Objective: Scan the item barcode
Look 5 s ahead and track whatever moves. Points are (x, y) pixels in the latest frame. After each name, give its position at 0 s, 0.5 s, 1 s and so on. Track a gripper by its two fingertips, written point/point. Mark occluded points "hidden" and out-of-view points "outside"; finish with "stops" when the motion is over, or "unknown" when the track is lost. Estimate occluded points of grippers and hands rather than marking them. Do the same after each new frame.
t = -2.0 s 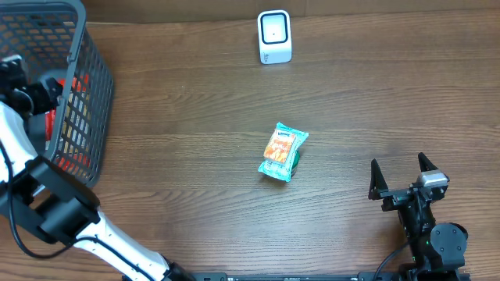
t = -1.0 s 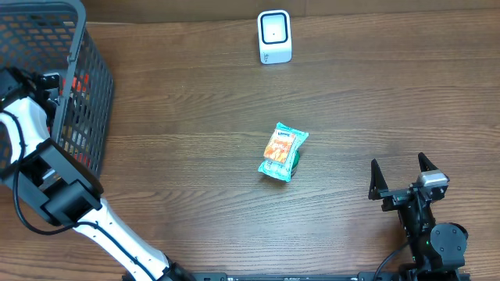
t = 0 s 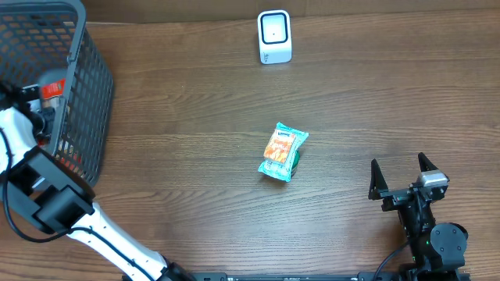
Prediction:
spaghetti pack with orange ends: (59, 126) (55, 127) (44, 109) (50, 94) (123, 94) (196, 108) (236, 149) (240, 151) (244, 158) (246, 162) (246, 162)
left gripper: (53, 111)/(51, 130) (52, 119)/(48, 138) (47, 100)/(47, 120) (57, 83)/(60, 105) (130, 78)/(132, 106) (204, 87)/(204, 118) (246, 129)/(243, 154) (249, 131)/(247, 156) (258, 127)/(257, 152) (255, 106)/(255, 133) (229, 119)/(230, 145)

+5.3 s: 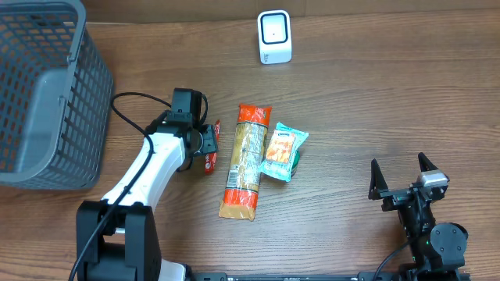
left gripper: (213, 127)/(215, 151) (220, 136)/(221, 159) (224, 140)/(225, 163) (212, 125)/(214, 152) (180, 78)/(187, 112) stops

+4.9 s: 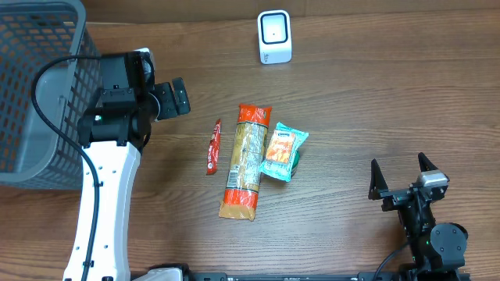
right gripper: (374, 160)/(421, 153) (374, 160)/(421, 153) (372, 162)/(417, 155) (371, 164)/(406, 153) (382, 164)/(384, 132) (370, 162)/(363, 124) (344, 158)/(343, 126) (317, 154)/(320, 126) (298, 149)/(302, 124) (289, 148)/(295, 126) (287, 148)/(292, 131)

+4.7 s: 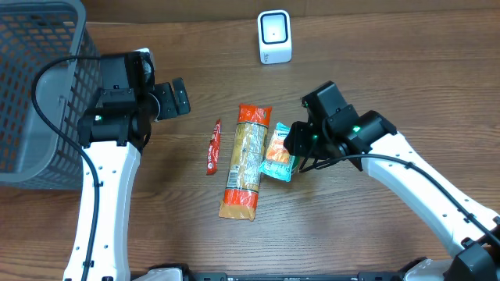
small orange tissue pack: (280, 146) (280, 143) (280, 140) (282, 145) (306, 146) (325, 152) (335, 155) (343, 157) stops
right gripper: (287, 149)/(293, 128) (287, 147)/(291, 133) (288, 146)/(289, 137) (291, 147)/(292, 143) (315, 149)/(315, 145) (332, 153)/(332, 148) (341, 157)/(343, 151) (348, 159)/(350, 152) (343, 154)/(346, 144) (338, 158)/(340, 145) (342, 164)/(344, 145)

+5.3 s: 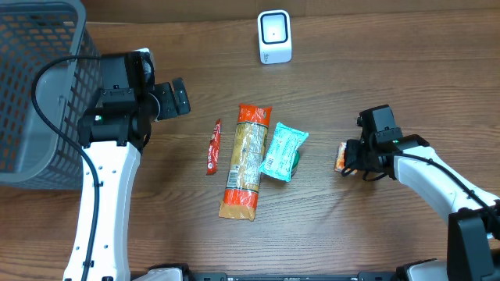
right gripper: (345, 165)/(348, 145) (345, 167)/(349, 145) (339, 165)/(342, 142) (341, 166)/(343, 142) (348, 170)/(349, 146) (352, 173)/(354, 148) (346, 173)/(348, 149) (335, 170)/(336, 146) (333, 169)/(334, 145) (330, 168)/(331, 143) (326, 168)/(327, 142)

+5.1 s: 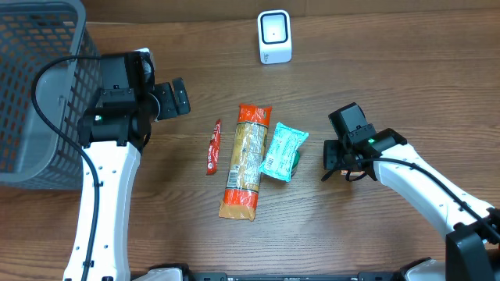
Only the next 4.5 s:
small orange tissue pack: (352, 160) hidden hidden hidden hidden (363, 148) (361, 146) (354, 147) (344, 149) (342, 155)
right gripper: (325, 168)/(326, 141) (324, 169)/(325, 143) (322, 170)/(323, 146) (322, 170)/(323, 146) (323, 172)/(324, 148) (346, 162)/(348, 141) (362, 147)/(363, 137) (356, 144)/(357, 140) (346, 146)/(347, 142) (345, 152)/(345, 149)

